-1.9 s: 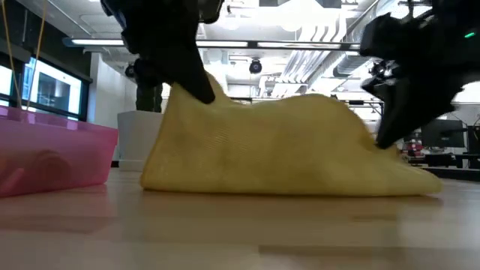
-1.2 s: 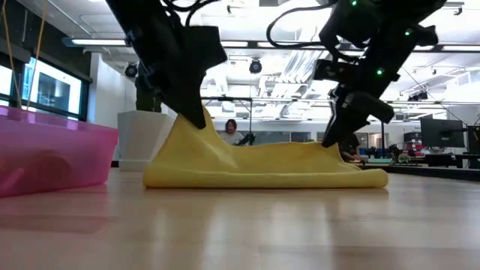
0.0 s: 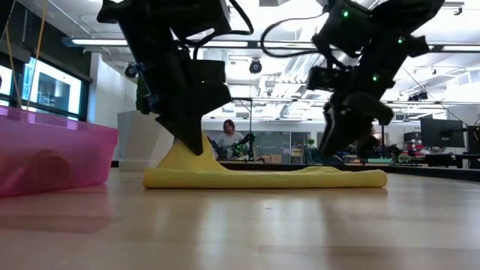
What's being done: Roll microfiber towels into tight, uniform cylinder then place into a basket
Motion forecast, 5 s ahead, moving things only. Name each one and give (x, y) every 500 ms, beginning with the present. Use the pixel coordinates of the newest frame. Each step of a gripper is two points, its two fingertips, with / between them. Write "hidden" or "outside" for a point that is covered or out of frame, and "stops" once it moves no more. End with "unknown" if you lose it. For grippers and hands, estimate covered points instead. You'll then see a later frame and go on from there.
yellow microfiber towel: (255, 174) (257, 175) (261, 176) (269, 177) (278, 179) (278, 181) (276, 182) (281, 183) (292, 182) (309, 180) (309, 180)
left gripper: (199, 154)/(197, 151) (197, 156)/(198, 153) (196, 159)/(197, 155) (190, 147)/(191, 143) (194, 139)/(195, 136) (218, 126)/(228, 118) (223, 133)/(237, 122) (227, 160)/(238, 155) (243, 178)/(250, 177) (261, 173)/(264, 172) (263, 170)/(266, 169)
right gripper: (325, 159)/(320, 154) (330, 173)/(326, 169) (332, 173)/(328, 171) (343, 174)/(338, 172) (359, 176)/(354, 173) (368, 176)/(363, 172) (368, 172)/(357, 167) (375, 175)/(360, 170) (378, 173)/(363, 170) (361, 149)/(347, 149) (385, 151)/(369, 145)

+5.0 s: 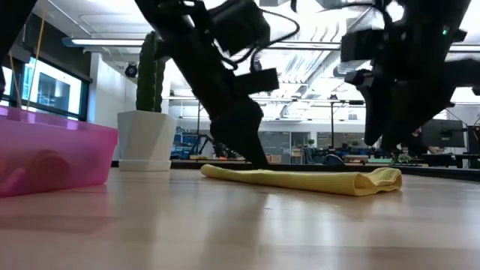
yellow microfiber towel: (309, 180) (309, 180) (309, 180) (309, 180) (309, 180) (299, 179) (278, 176) (278, 176) (276, 176) (274, 177) (271, 177)
left gripper: (263, 170)/(266, 169) (253, 169)/(256, 167) (239, 172)/(241, 170) (247, 171)/(249, 170) (256, 171)/(258, 170) (242, 172)/(246, 170) (245, 164)/(248, 161) (247, 172)/(254, 165) (243, 186)/(251, 178) (246, 187)/(251, 181) (248, 186)/(250, 183)
right gripper: (385, 151)/(369, 145) (389, 165)/(373, 160) (376, 160)/(363, 155) (372, 168)/(359, 162) (367, 176)/(355, 169) (361, 177)/(349, 171) (358, 170)/(344, 164) (349, 179)/(333, 170) (336, 185)/(327, 176) (335, 186)/(330, 178) (335, 186)/(331, 180)

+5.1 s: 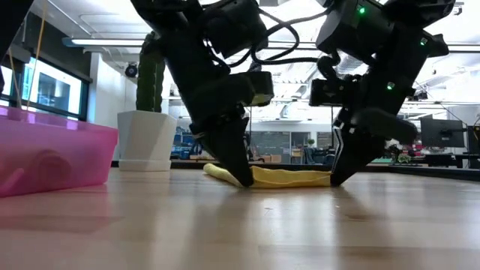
yellow microfiber towel: (270, 177) (276, 175) (268, 167) (263, 171) (261, 173) (262, 174) (262, 175) (264, 174) (268, 172) (271, 172) (275, 172)
left gripper: (248, 186)/(250, 183) (236, 175)/(238, 172) (223, 156)/(226, 152) (218, 164)/(220, 160) (213, 173)/(215, 170) (213, 177)/(215, 174) (215, 179)/(218, 175) (214, 178)/(218, 175) (208, 174)/(214, 171) (213, 163)/(222, 156) (230, 165)/(240, 154)
right gripper: (335, 186)/(331, 181) (336, 183)/(334, 177) (313, 166)/(312, 161) (309, 173)/(306, 168) (313, 173)/(310, 169) (316, 175)/(311, 168) (315, 182)/(307, 172) (317, 186)/(309, 175) (323, 185)/(320, 179) (325, 185)/(323, 180) (328, 185)/(326, 180)

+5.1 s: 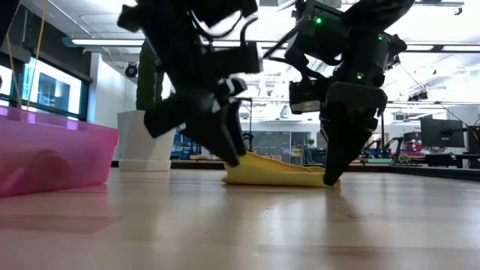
yellow microfiber towel: (276, 173) (276, 175) (276, 178) (269, 178) (251, 172) (233, 170) (232, 169) (230, 170) (226, 172) (222, 174) (239, 171)
left gripper: (234, 167)/(244, 155) (232, 174)/(238, 165) (230, 181)/(232, 175) (225, 179)/(225, 175) (217, 164)/(217, 160) (199, 169)/(200, 165) (189, 163)/(189, 159) (182, 165)/(182, 161) (175, 171)/(176, 166) (168, 176)/(169, 171) (193, 166)/(193, 160)
right gripper: (329, 185)/(327, 180) (332, 184)/(330, 179) (335, 182)/(333, 177) (330, 176)/(328, 172) (310, 166)/(308, 161) (283, 167)/(281, 163) (291, 158)/(289, 153) (292, 158)/(290, 154) (289, 162)/(287, 157) (286, 165)/(284, 161) (309, 162)/(307, 157)

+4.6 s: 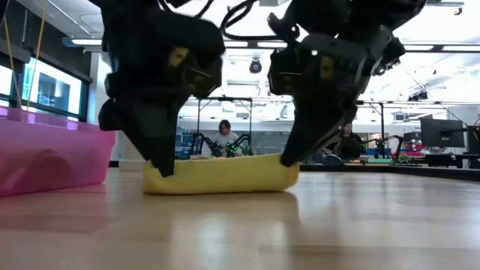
yellow microfiber towel: (221, 175) (244, 169) (266, 164) (252, 174) (255, 182) (259, 180) (262, 180) (261, 184) (263, 183) (264, 180) (265, 177)
left gripper: (167, 177)/(168, 172) (200, 163)/(199, 158) (233, 149)/(230, 143) (199, 173)/(199, 168) (199, 185)/(200, 181) (202, 185)/(203, 181) (206, 185)/(207, 181) (207, 185)/(208, 181) (209, 182)/(210, 176) (208, 164)/(212, 154) (207, 146)/(214, 132)
right gripper: (286, 166)/(283, 161) (315, 161)/(313, 156) (345, 155)/(343, 150) (309, 155)/(307, 151) (314, 177)/(311, 172) (325, 158)/(317, 153) (319, 148)/(301, 144) (317, 195)/(303, 178) (314, 195)/(305, 179) (312, 193)/(306, 180) (310, 191)/(307, 181)

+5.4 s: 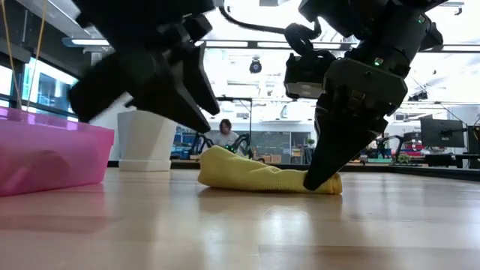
yellow microfiber towel: (266, 175) (267, 178) (267, 181) (265, 184) (254, 185) (242, 185) (234, 183) stops
left gripper: (206, 132)/(216, 114) (208, 153)/(215, 139) (210, 174)/(213, 165) (212, 191)/(213, 185) (215, 189)/(214, 184) (218, 188)/(215, 183) stops
right gripper: (309, 189)/(307, 182) (312, 190)/(311, 183) (314, 190)/(314, 183) (316, 190)/(316, 183) (313, 186)/(311, 180) (310, 182)/(307, 177) (307, 159)/(299, 154) (311, 153)/(295, 144) (316, 121)/(296, 113) (322, 136)/(300, 129) (334, 147)/(308, 138)

